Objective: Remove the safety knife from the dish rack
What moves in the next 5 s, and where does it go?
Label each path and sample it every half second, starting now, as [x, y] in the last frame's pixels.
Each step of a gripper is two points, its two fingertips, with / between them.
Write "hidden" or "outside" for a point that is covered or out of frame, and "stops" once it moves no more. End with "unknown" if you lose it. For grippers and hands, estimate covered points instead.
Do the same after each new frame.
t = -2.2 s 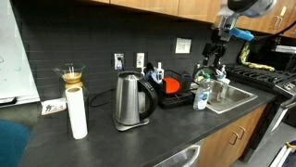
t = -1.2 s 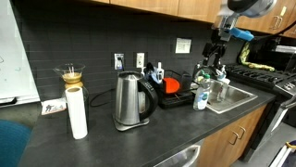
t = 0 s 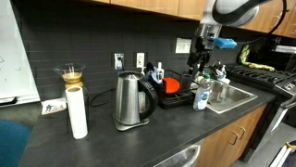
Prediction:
gripper: [200, 72]/[190, 75] [192, 73]/[183, 76] [184, 69]/[175, 73] [176, 67]/[167, 68] [173, 66]/[163, 66] [168, 69]/[156, 68] [171, 70]/[159, 69] [172, 73]/[159, 71] [171, 74]/[158, 71] [170, 75]/[157, 72] [167, 76]/[157, 74]

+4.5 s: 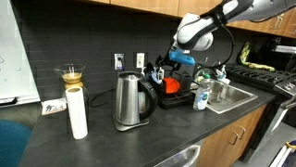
silver safety knife: [160, 80] [160, 80] [160, 80] [161, 80] [161, 78] [162, 77] [163, 75] [164, 69] [165, 64] [164, 65] [161, 71]
gripper: [170, 75]/[157, 72] [166, 76]/[157, 74] [162, 76]/[156, 75] [162, 75]/[157, 74] [163, 73]/[157, 72] [164, 71]/[158, 69] [166, 68]/[160, 66] [167, 61]/[161, 60] [169, 55]/[163, 53] [167, 55]/[161, 53] [166, 62]/[159, 59]

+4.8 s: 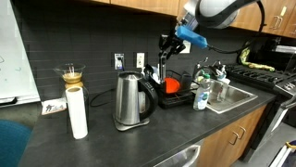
silver safety knife: [162, 67] [159, 77] [156, 85] stops
gripper: [166, 59]/[160, 56] [165, 64]/[158, 62] [163, 71]/[156, 69] [167, 73]/[155, 70] [172, 76]/[164, 77] [170, 74]/[166, 78] [167, 77]/[168, 82] [164, 79]/[167, 85] [160, 79]/[162, 86] [158, 77]/[160, 83] [155, 77]/[157, 83]

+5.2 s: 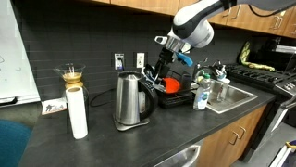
silver safety knife: [156, 85] [156, 86] [156, 93] [156, 103] [157, 108] stops
gripper: [154, 78]/[156, 84] [152, 81]/[155, 88] [152, 84]/[154, 88] [153, 83]/[154, 85] [154, 84]/[154, 85] [157, 86]/[157, 90] [166, 88]/[164, 94] [174, 92]/[170, 98] [180, 94]/[174, 101] [180, 97]/[170, 102] [178, 102]/[166, 107]

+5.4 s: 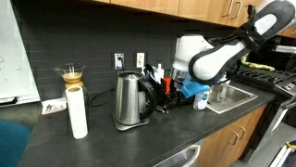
silver safety knife: [158, 108] [158, 108] [158, 108] [158, 108] [158, 108] [158, 108] [158, 108] [157, 110] [156, 113] [156, 116] [160, 121]
gripper: [177, 106]/[165, 111] [176, 110]/[163, 115] [175, 111]/[163, 116] [174, 111]/[162, 116] [173, 110]/[161, 114] [170, 110]/[159, 114] [167, 111]/[161, 113] [165, 112]/[161, 114] [161, 117]/[156, 118] [162, 123]/[158, 124] [168, 128]/[163, 129]

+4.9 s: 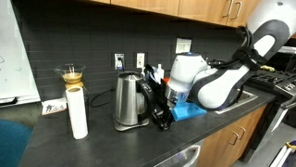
silver safety knife: [160, 120] [165, 124] [170, 128] [170, 129] stops
gripper: [167, 127]/[162, 129] [174, 132]/[168, 133] [179, 136]/[174, 138] [184, 134]/[172, 137] [187, 127]/[170, 132] [192, 123]/[175, 128] [199, 121]/[183, 127] [206, 115]/[191, 119] [211, 107]/[196, 111] stops

